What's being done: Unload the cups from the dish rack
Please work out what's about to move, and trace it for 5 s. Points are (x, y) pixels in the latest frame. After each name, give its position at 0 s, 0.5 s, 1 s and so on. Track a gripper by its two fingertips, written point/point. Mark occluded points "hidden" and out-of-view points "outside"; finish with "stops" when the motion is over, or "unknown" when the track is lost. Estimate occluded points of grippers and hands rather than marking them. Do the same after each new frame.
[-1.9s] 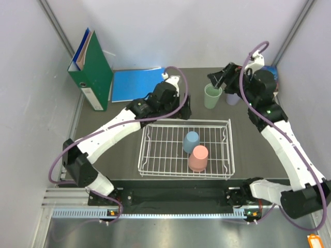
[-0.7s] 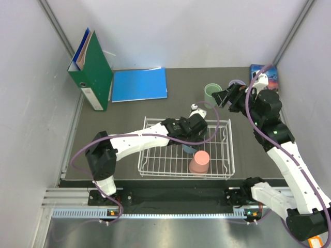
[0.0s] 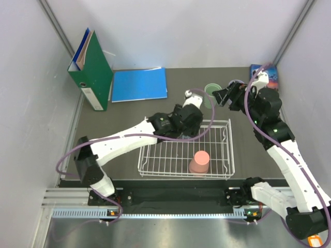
blue cup: (187, 130) (157, 79) (171, 80) (178, 82) (183, 81) (197, 66) (199, 93) (194, 100) (191, 104) stops
robot's left gripper: (181, 123)/(194, 128) (146, 81)/(157, 76) (168, 85)/(167, 76) (175, 86)/(173, 79) (176, 89)/(176, 80) (145, 98)/(154, 88) (140, 108)/(151, 99) (141, 111)/(152, 102) (141, 112)/(152, 104) (145, 106)/(157, 99) (184, 119)/(201, 127)
robot's right gripper: (214, 92)/(228, 94) (214, 80)/(227, 84) (198, 81)/(204, 83) (183, 82)/(188, 84) (181, 85)/(181, 85) (192, 62)/(192, 62) (192, 99)/(192, 99) (186, 103)/(187, 103) (181, 103)/(185, 103) (183, 81)/(198, 83) (212, 81)/(230, 86)

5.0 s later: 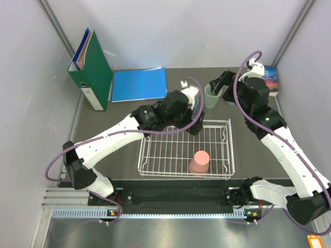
pink cup: (199, 162) (199, 162) (201, 162) (201, 161) (201, 160) (201, 160) (201, 160) (201, 160) (201, 160) (197, 155) (190, 130)
robot's left gripper: (184, 119)/(201, 127) (189, 145)/(204, 159) (193, 145)/(208, 160) (173, 126)/(193, 133) (151, 117)/(171, 116) (151, 124)/(171, 122) (150, 124)/(170, 122) (148, 124)/(168, 122) (147, 125)/(166, 123) (147, 127)/(166, 125) (146, 123)/(165, 120)
robot's right gripper: (212, 81)/(230, 86) (214, 90)/(232, 94) (215, 94)/(233, 98) (216, 119)/(234, 119) (213, 137)/(229, 135) (217, 121)/(236, 119) (213, 104)/(234, 101) (194, 144)/(214, 137) (195, 158)/(214, 152) (195, 158)/(207, 154) (196, 109)/(211, 108)

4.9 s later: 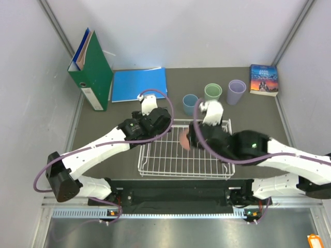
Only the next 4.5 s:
pink cup: (191, 138) (187, 106) (182, 85) (175, 88) (171, 86) (155, 84) (153, 98) (156, 104) stops
robot's left gripper: (146, 126)/(165, 123) (147, 105)/(161, 97) (166, 97)/(171, 90) (170, 93)/(172, 87) (173, 86)/(173, 86) (160, 81)/(163, 80) (155, 100)/(158, 100) (162, 107)/(164, 107) (161, 108)/(167, 108) (154, 97)/(168, 96)
robot's right gripper: (191, 134)/(205, 130) (201, 90)/(211, 92) (190, 80)/(195, 82) (182, 83)/(186, 85) (177, 84)/(180, 87) (202, 56)/(218, 62) (205, 73)/(222, 77) (204, 81)/(221, 84) stops

